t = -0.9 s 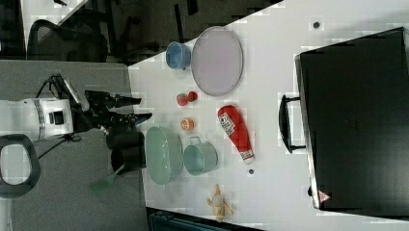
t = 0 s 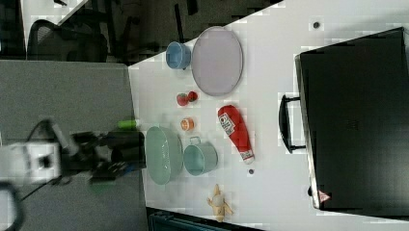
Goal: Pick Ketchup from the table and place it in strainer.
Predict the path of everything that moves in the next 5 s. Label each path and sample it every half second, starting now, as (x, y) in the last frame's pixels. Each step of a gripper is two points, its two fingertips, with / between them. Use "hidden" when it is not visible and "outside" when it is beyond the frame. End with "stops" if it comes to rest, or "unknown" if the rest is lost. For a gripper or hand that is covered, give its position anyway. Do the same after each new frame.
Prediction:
red ketchup bottle: (236, 132) (236, 132) (236, 132) (236, 132) (231, 133) (221, 134) (211, 135) (176, 135) (133, 137) (135, 161) (135, 157)
black robot gripper: (137, 165)/(126, 138) (192, 144)/(185, 137) (216, 127)/(209, 125) (232, 126)/(224, 124) (237, 129)/(230, 127) (230, 131)/(222, 128) (223, 132)/(215, 130) (188, 132)/(182, 130) (146, 135)/(142, 134) (146, 161)/(141, 157) (145, 158)/(140, 154)

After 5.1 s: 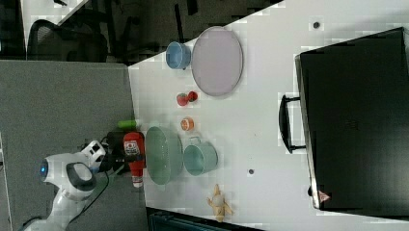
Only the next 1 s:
red ketchup bottle: (135, 156) (163, 154) (164, 154)
black robot gripper: (144, 157)/(140, 154) (165, 157)/(160, 153) (151, 151)/(144, 148)

